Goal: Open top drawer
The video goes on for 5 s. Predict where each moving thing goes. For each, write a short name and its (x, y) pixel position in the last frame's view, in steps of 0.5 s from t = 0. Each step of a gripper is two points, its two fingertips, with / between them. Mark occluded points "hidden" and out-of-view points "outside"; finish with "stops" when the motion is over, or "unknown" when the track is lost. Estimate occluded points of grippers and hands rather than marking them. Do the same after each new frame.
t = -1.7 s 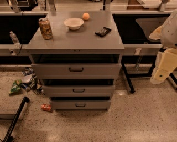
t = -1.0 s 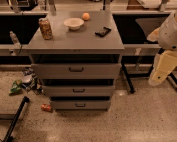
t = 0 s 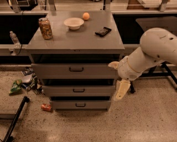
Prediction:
grey drawer with black handle: (76, 67) (76, 67) (76, 67) (76, 67) (76, 67) (76, 67) (76, 67) (76, 68) (76, 70) (76, 71) (76, 71)
robot gripper: (109, 65)/(116, 100) (102, 65)/(109, 98) (102, 63)/(107, 94) (104, 59)/(107, 89) (103, 58)/(106, 86) (101, 58)/(104, 83) (100, 60)/(102, 80) (100, 64)/(101, 76) (101, 68)/(102, 75) (101, 71)/(102, 76) (103, 71)/(104, 74)

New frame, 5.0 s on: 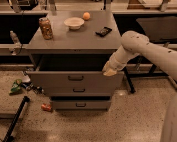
grey drawer with black handle: (76, 71) (75, 73) (75, 73) (75, 73) (75, 73) (75, 73) (75, 73) (75, 73) (75, 73) (75, 74) (75, 76)
robot gripper: (103, 71)/(104, 74) (106, 68)/(109, 85) (107, 68)/(110, 84) (106, 68)/(108, 76) (105, 66)/(105, 67) (103, 66)/(104, 67) (103, 68)/(103, 69) (101, 71)/(102, 72) (100, 73)/(100, 74) (98, 76)/(99, 77) (98, 80)/(99, 81)

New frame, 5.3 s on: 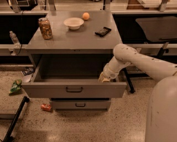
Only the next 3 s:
grey drawer with black handle: (75, 77) (74, 80) (74, 82) stops
robot gripper: (98, 82)/(100, 83) (97, 88)/(99, 90) (96, 90)/(98, 91) (95, 90)/(97, 91) (97, 83)/(98, 84) (100, 73)/(101, 74) (102, 62)/(103, 64)

